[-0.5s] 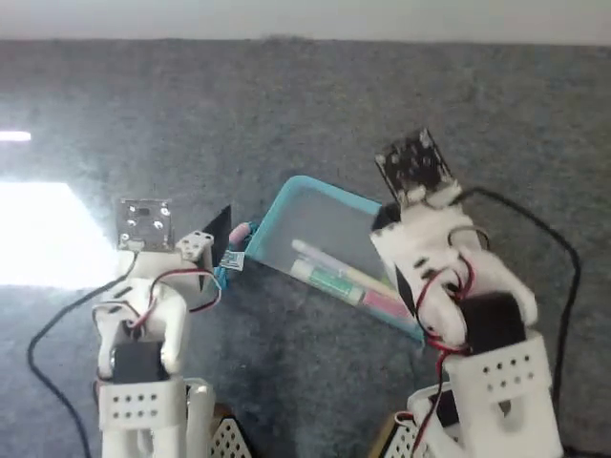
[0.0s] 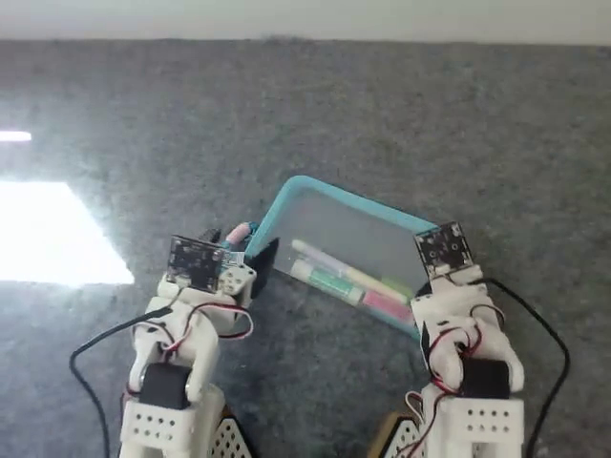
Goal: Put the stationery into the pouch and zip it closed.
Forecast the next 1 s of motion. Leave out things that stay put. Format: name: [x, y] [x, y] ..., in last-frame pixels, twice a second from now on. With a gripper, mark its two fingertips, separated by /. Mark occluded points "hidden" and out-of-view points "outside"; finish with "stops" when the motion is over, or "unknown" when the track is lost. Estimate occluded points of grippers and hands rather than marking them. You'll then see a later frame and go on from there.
left gripper: [219, 229]/[279, 238] [229, 261]/[288, 278] [226, 281]/[286, 299]
right gripper: [433, 269]/[441, 268] [460, 288]/[468, 288] [459, 294]/[467, 294]

